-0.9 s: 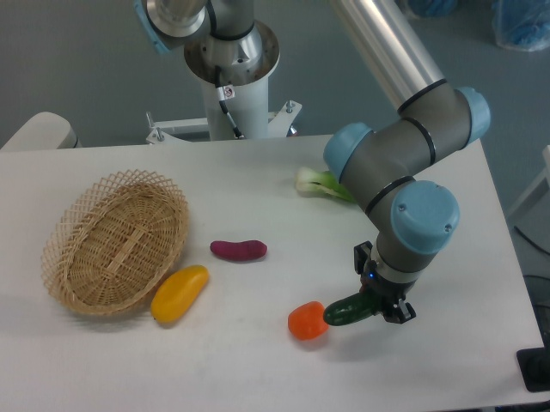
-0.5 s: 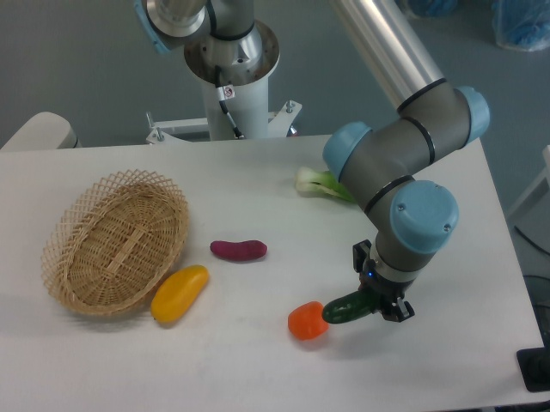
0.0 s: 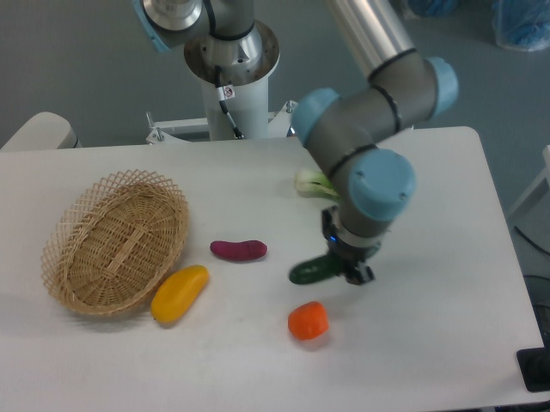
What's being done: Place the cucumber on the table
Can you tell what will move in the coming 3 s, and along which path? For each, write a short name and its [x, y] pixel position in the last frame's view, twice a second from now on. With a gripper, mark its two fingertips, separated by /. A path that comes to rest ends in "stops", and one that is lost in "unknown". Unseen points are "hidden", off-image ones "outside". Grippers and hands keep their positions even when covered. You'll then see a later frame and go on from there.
dark green cucumber: [333, 265] [285, 216] [249, 198] [246, 198] [251, 203] stops
gripper: [342, 268]/[336, 257] [288, 222]/[285, 210] [244, 203]/[243, 192] [246, 207]/[246, 192] [251, 224]/[249, 183] [269, 242]/[263, 198] [326, 293]/[310, 247]

